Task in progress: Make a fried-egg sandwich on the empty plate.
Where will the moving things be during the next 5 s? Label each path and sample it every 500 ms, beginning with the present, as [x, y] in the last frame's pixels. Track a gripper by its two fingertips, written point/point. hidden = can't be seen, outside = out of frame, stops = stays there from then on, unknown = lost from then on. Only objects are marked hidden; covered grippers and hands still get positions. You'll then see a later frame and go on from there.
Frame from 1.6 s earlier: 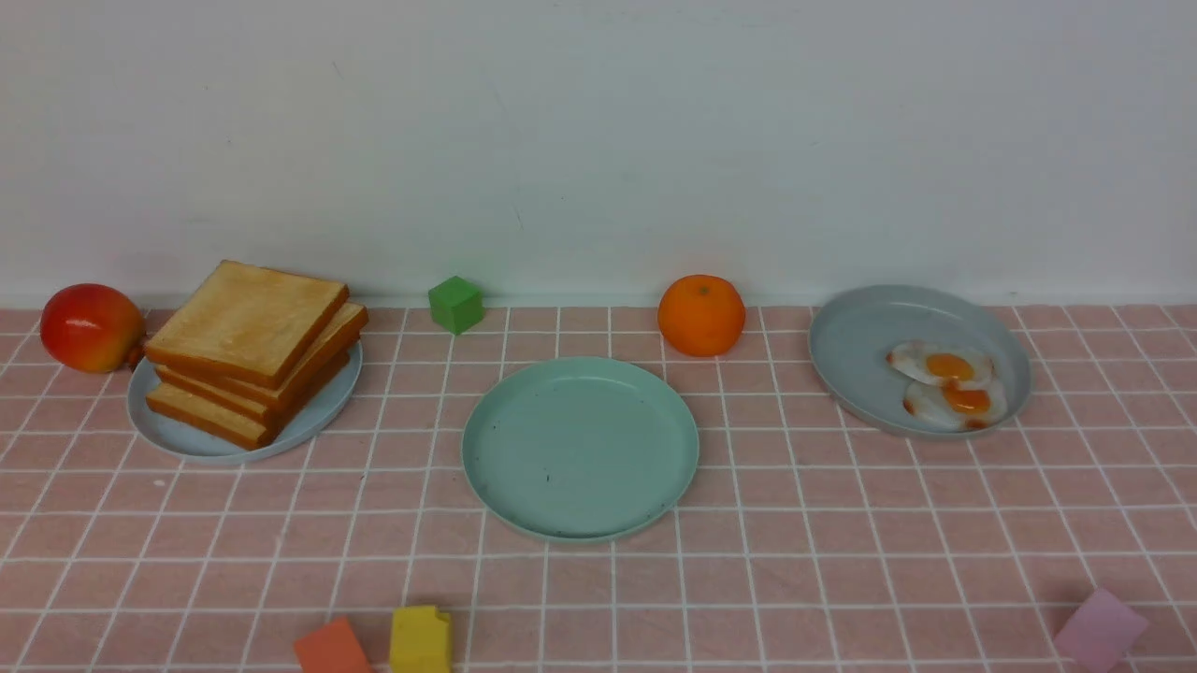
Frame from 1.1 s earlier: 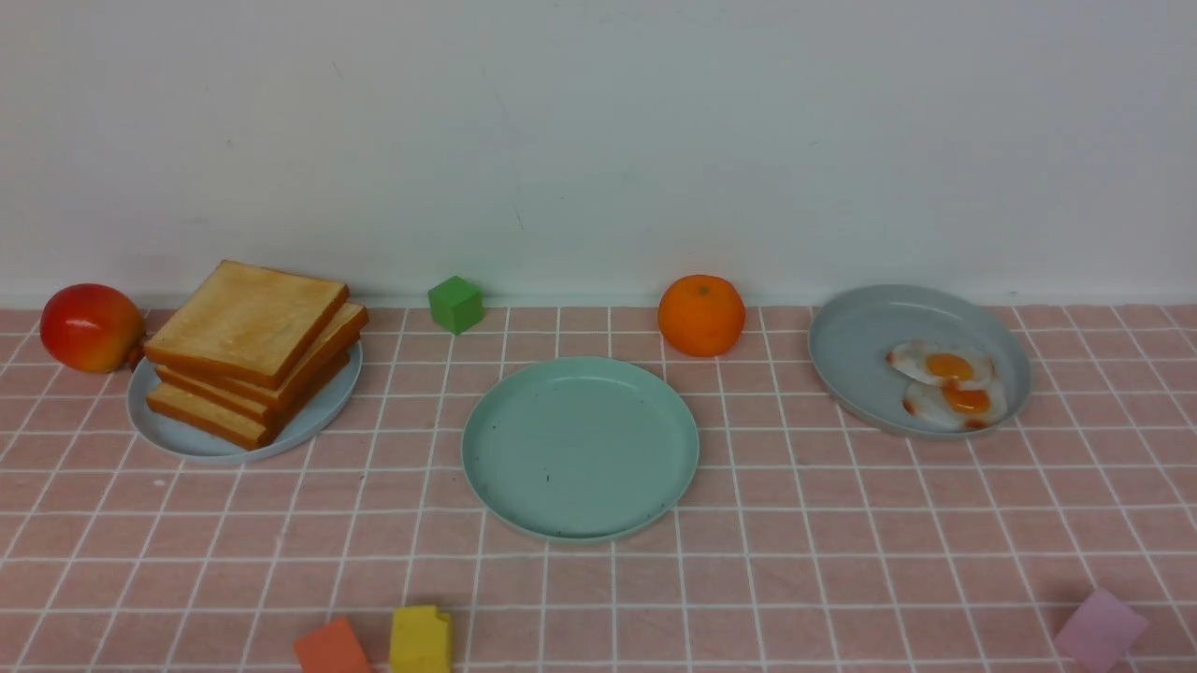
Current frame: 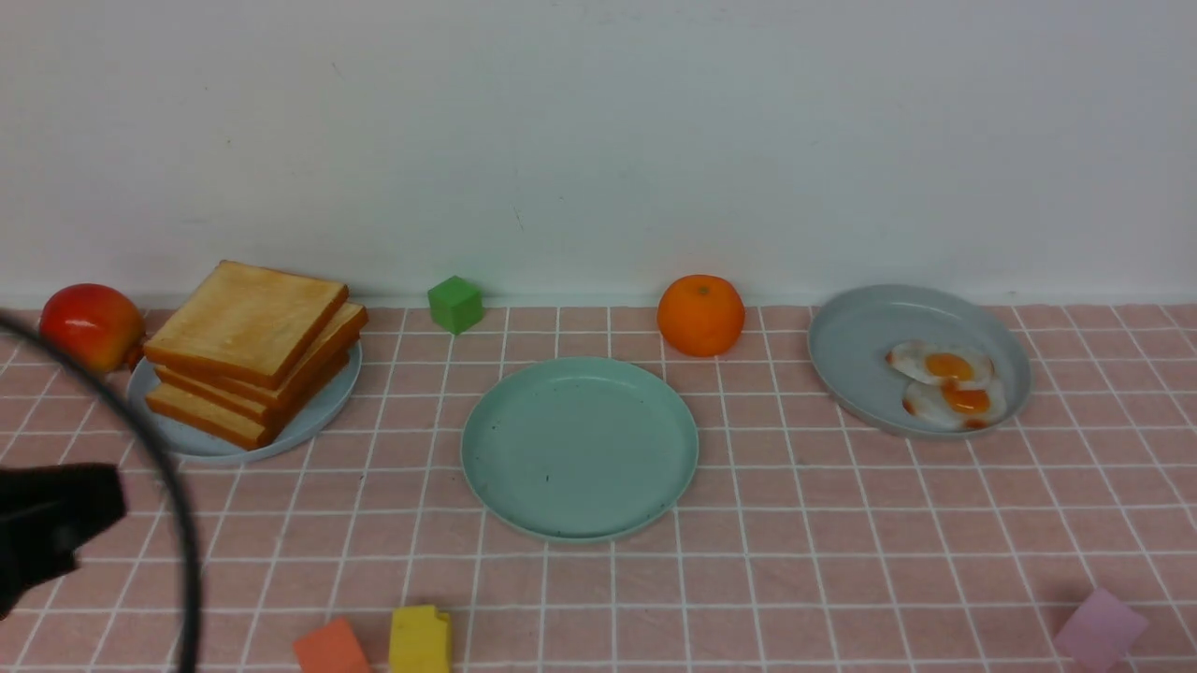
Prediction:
toast slice: [249, 322] [249, 322] [249, 322] [245, 323] [245, 323] [245, 323] [245, 323] [245, 324] [262, 309] [293, 280] [392, 303]
robot's left gripper: [110, 495]/[110, 495] [184, 523]/[184, 523] [254, 398]/[254, 398] [276, 347]/[276, 347] [264, 310]/[308, 314] [267, 322]/[316, 329] [280, 271]/[330, 282] [276, 326]/[325, 338] [284, 333]/[311, 341] [293, 330]/[297, 331] [486, 298]/[490, 300]

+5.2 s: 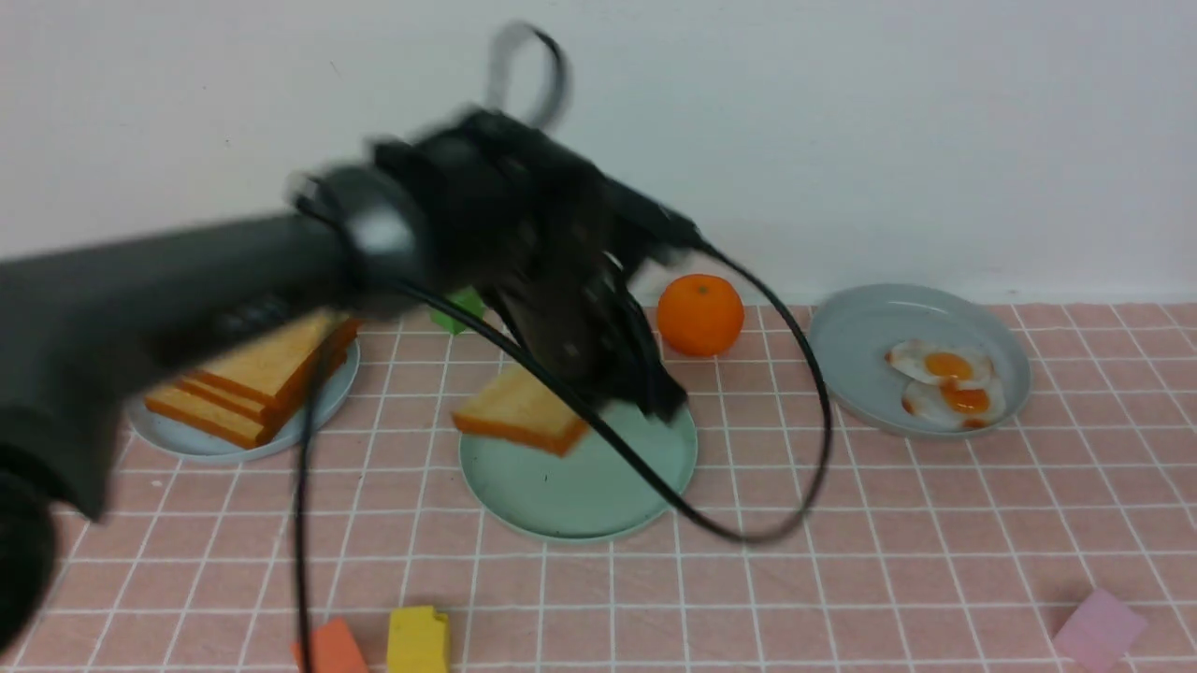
toast slice: [541, 396] [567, 441] [582, 454] stops
fried egg: [939, 365] [939, 365] [939, 365] [939, 365] [939, 365] [940, 364] [947, 364] [954, 363] [930, 368] [780, 393] [630, 418]
robot's left gripper: [599, 394]/[603, 396] [626, 450]/[629, 452] [602, 434]/[652, 470] [563, 229]/[563, 229] [115, 504]/[115, 504] [103, 462]/[103, 462] [102, 460]/[102, 461] [102, 458]/[102, 459] [101, 458]/[101, 458] [87, 520]/[87, 520] [40, 531]/[40, 531]
robot's right gripper: outside outside outside [1190, 440]/outside [1006, 386]/[1024, 380] [902, 350]/[950, 322] [886, 380]/[937, 343] [895, 373]/[932, 342] [909, 351]/[924, 339] [848, 258]/[858, 250] [563, 406]/[570, 395]

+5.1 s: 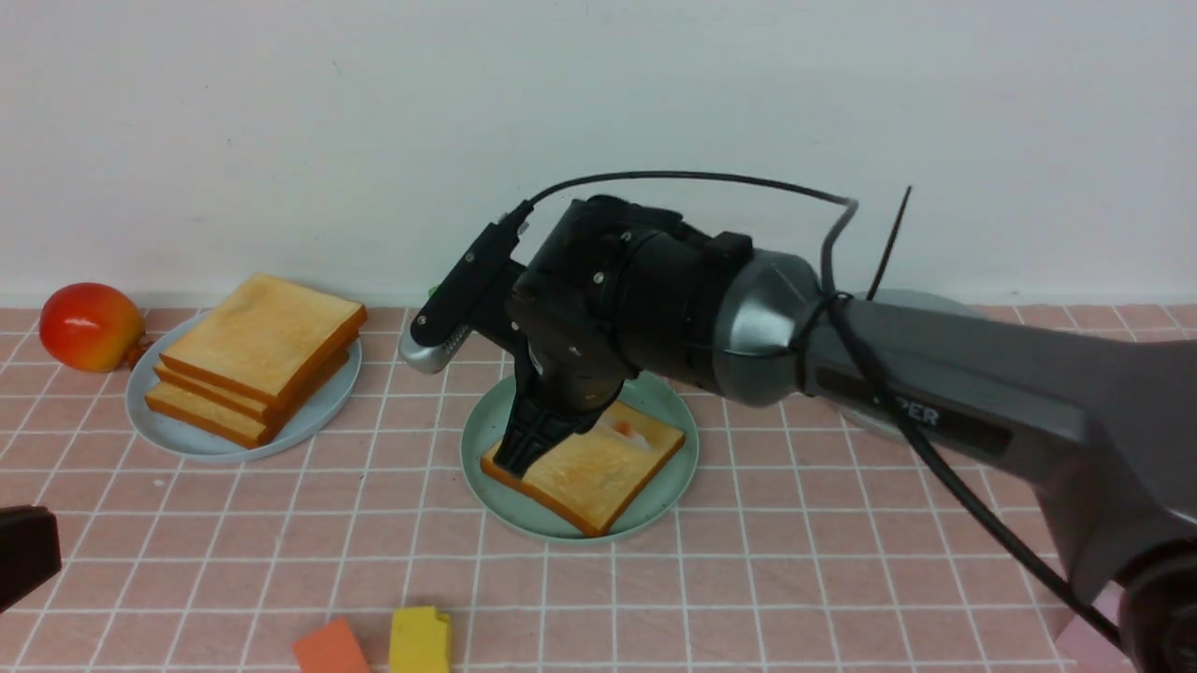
toast slice: [264, 340] [264, 340] [264, 340] [264, 340] [264, 340] [263, 340] [262, 340] [249, 304] [236, 267] [332, 313] [454, 379]
fried egg: [600, 423] [596, 425] [586, 447] [582, 456] [582, 456] [582, 456] [582, 456] [582, 456] [582, 456] hidden hidden
robot's left gripper: [38, 538]/[39, 538] [38, 541]/[40, 542] [37, 541]/[42, 544] [85, 592]/[91, 594] [283, 475]/[283, 475] [266, 354]/[274, 355] [259, 361]/[320, 382] [271, 374]/[300, 389] [268, 343]/[271, 344] [567, 414]/[570, 416] [597, 482]/[600, 484]
robot's right gripper: [559, 401]/[566, 390] [562, 399]/[568, 388] [529, 440]/[566, 387] [589, 342]/[638, 290] [985, 400]/[986, 400] outside outside outside outside outside outside

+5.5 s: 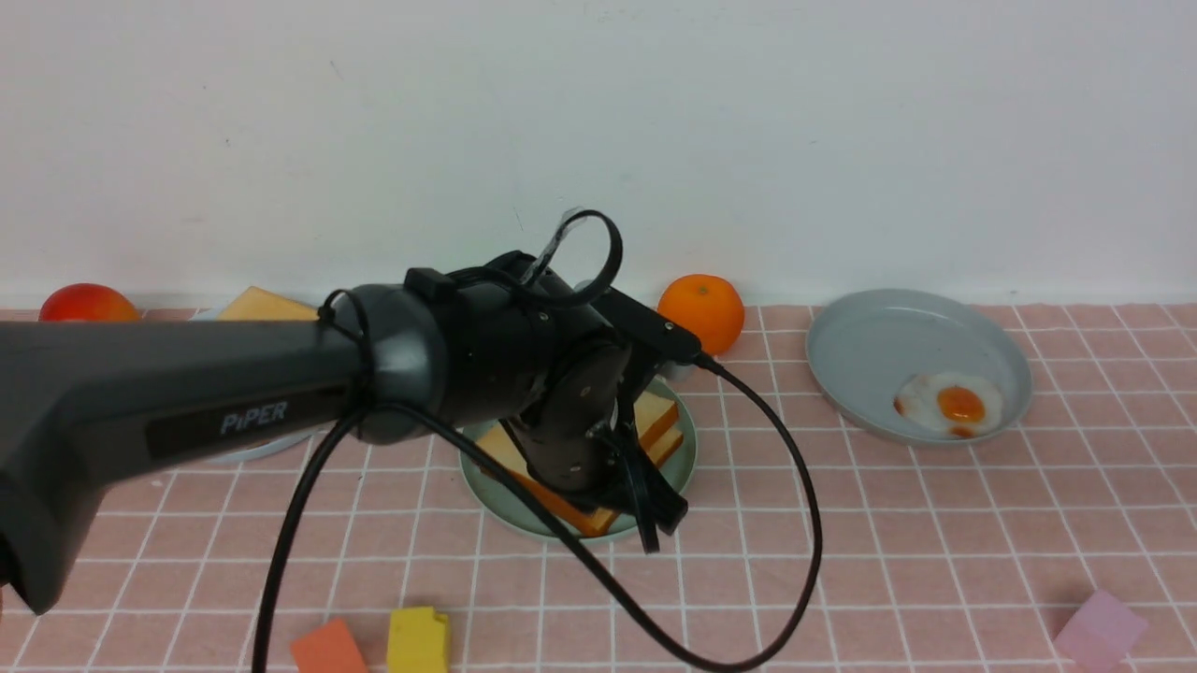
robot's left gripper: [599, 492]/[602, 494] [582, 491]/[616, 514] [600, 363]/[635, 378] [355, 302]/[355, 302] [218, 622]/[218, 622] [221, 630]/[221, 630] stops

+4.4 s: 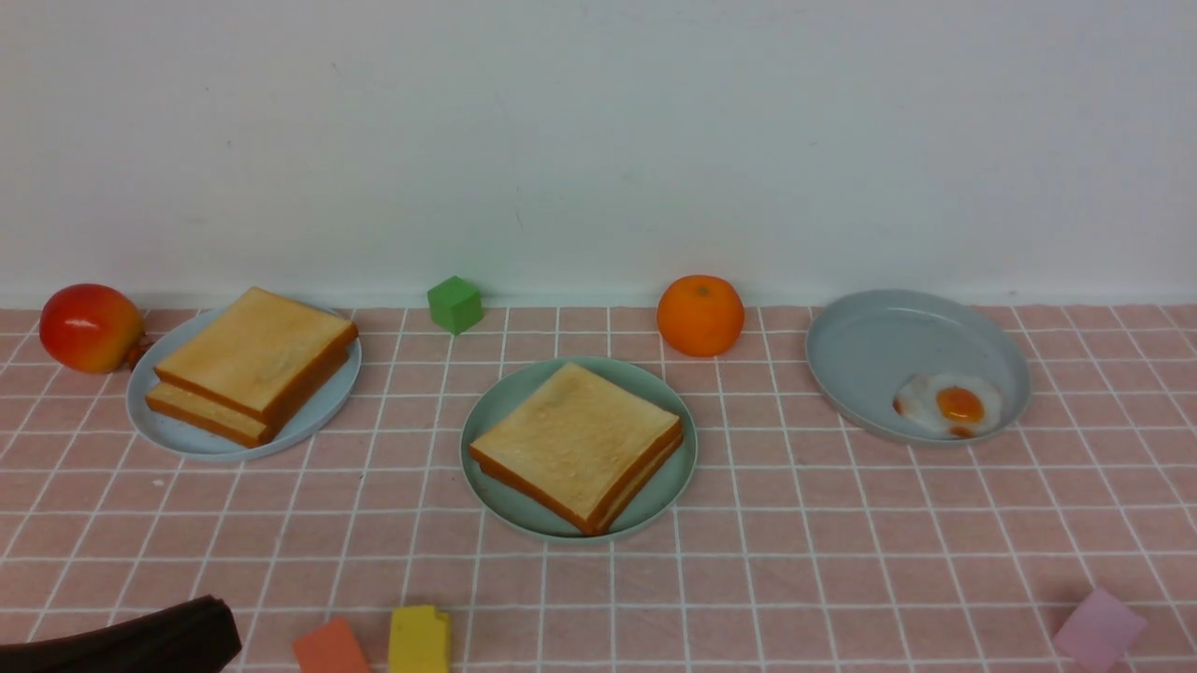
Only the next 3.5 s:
robot's left gripper: [220, 629]/[223, 631] [219, 628]/[224, 633] [219, 628]/[225, 633] [128, 567]/[128, 567] outside outside stops

